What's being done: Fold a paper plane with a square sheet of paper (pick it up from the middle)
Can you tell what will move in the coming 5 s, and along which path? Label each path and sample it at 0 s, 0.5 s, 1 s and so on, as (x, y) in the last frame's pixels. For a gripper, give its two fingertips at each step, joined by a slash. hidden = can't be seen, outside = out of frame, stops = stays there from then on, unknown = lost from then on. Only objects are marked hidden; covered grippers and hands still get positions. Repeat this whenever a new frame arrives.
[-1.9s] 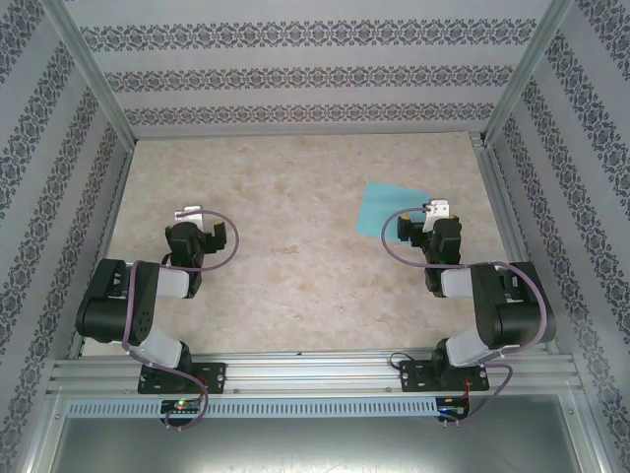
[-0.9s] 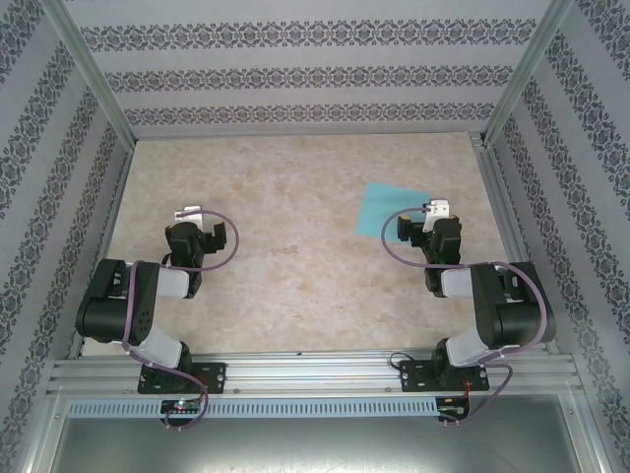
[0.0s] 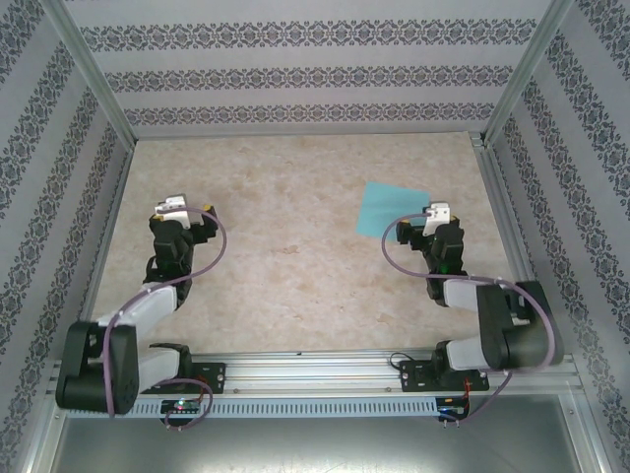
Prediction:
light blue paper sheet: (394, 213) (394, 213) (394, 213) (383, 225) (365, 241) (356, 249) (350, 251) (345, 252) (345, 253) stops
robot's left gripper: (169, 212)/(205, 207) (181, 214)/(211, 199) (226, 224)/(252, 213) (236, 231)/(262, 222) (248, 244)/(275, 237) (260, 251)/(287, 247) (259, 256)/(286, 251) stops
robot's right gripper: (406, 217)/(440, 216) (391, 189)/(419, 200) (368, 191)/(389, 204) (360, 209)/(381, 221) (326, 250)/(350, 255) (346, 236)/(371, 242) (339, 245)/(363, 254) (333, 239)/(363, 241) (327, 247)/(355, 244) (322, 254)/(350, 246) (323, 250)/(356, 246)

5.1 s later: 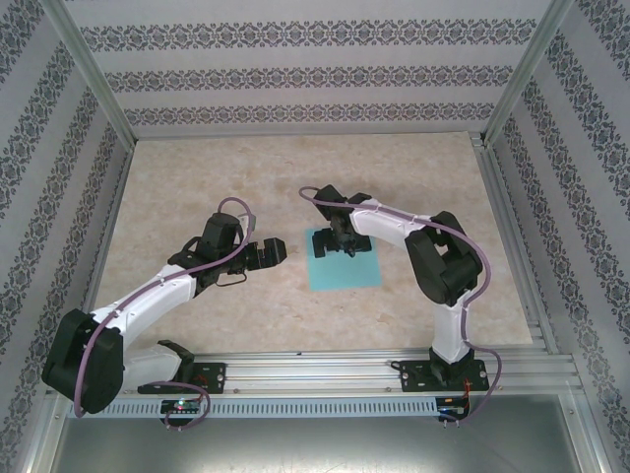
light blue paper sheet: (342, 257) (340, 257) (339, 256) (329, 251) (303, 237) (314, 246) (319, 251) (322, 252) stops
robot's right gripper: (324, 252)/(356, 249) (324, 255)/(355, 251) (327, 254)/(351, 251) (328, 247)/(338, 247) (303, 230)/(312, 235) (314, 241)/(329, 248) (326, 248)/(342, 255) (332, 250)/(349, 256) stops

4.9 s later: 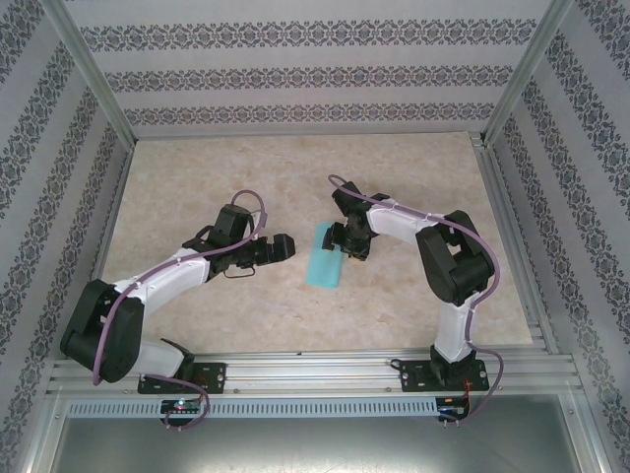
robot's left gripper: (267, 256)/(294, 250) (269, 255)/(294, 250) (288, 250)/(298, 248) (308, 249)/(308, 249) (296, 245)/(297, 245) (298, 246)/(298, 246) (301, 250)/(301, 249) (313, 248)/(314, 248) (317, 250)/(318, 250) stops
robot's right gripper: (331, 250)/(351, 256) (330, 251)/(351, 257) (331, 251)/(351, 257) (330, 251)/(352, 257) (330, 251)/(352, 257) (331, 251)/(352, 257) (330, 252)/(352, 258) (330, 252)/(352, 258) (330, 252)/(352, 258) (329, 252)/(352, 257) (331, 230)/(349, 238)

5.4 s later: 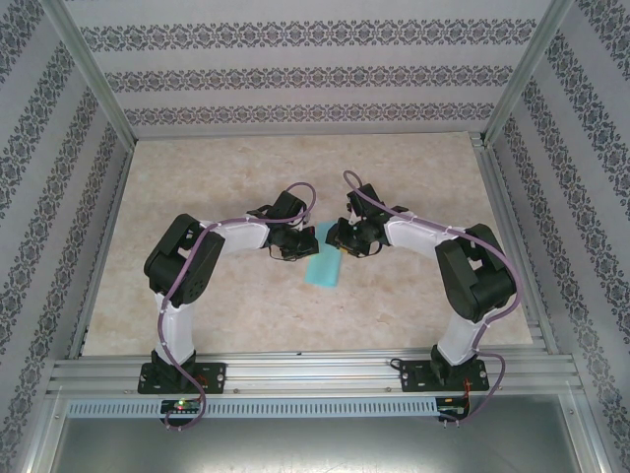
robot's right gripper: (330, 243)/(338, 247) (330, 244)/(340, 249) (338, 243)/(343, 246) (329, 245)/(331, 246) (334, 253)/(336, 255) (332, 249)/(332, 250) (333, 262)/(334, 263) (330, 260)/(331, 260) (333, 273)/(334, 273) (329, 282)/(330, 283) (330, 279)/(331, 280)

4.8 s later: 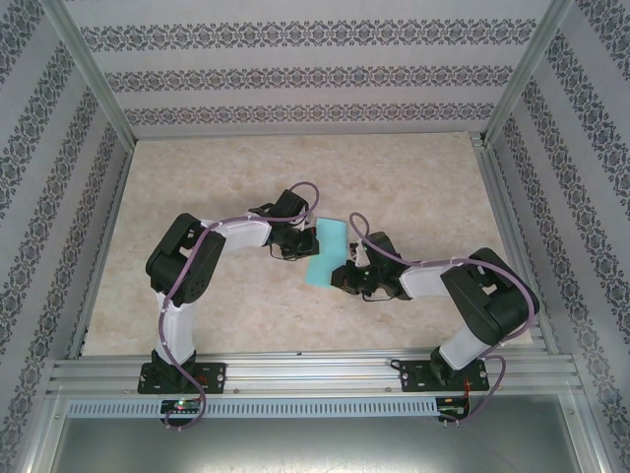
robot's right gripper: (330, 282)/(331, 283) (331, 286)/(332, 286) (340, 243)/(342, 244) (339, 247)/(340, 248) (337, 238)/(339, 239) (337, 237)/(338, 238) (338, 220)/(340, 221) (340, 229)/(341, 230) (341, 220)/(343, 221) (343, 230)/(343, 230) (345, 219)/(346, 219)

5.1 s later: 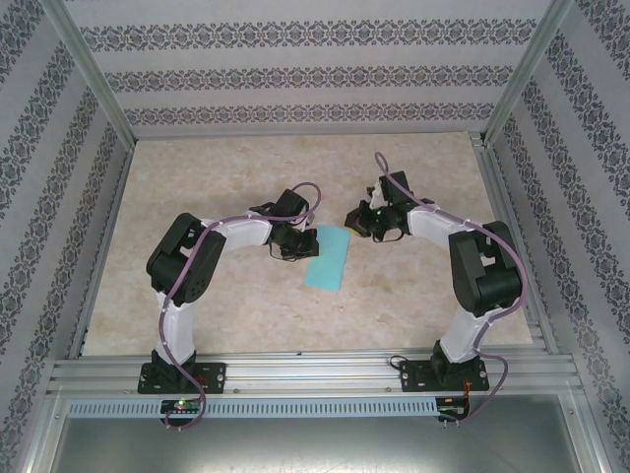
robot's left gripper: (316, 256)/(317, 256) (316, 256)/(317, 256) (316, 256)/(316, 256) (316, 257)/(317, 257) (316, 257)/(317, 257) (316, 257)/(317, 257) (316, 258)/(316, 258) (315, 258)/(316, 258) (315, 258)/(316, 258) (309, 247)/(315, 246) (259, 260)/(266, 259)
robot's right gripper: (344, 226)/(345, 227) (337, 265)/(338, 265) (333, 261)/(334, 262) (331, 282)/(333, 283) (331, 286)/(333, 287) (342, 247)/(343, 249) (341, 234)/(342, 235) (340, 227)/(341, 228) (340, 230)/(342, 231) (342, 216)/(348, 220) (353, 245)/(368, 250)

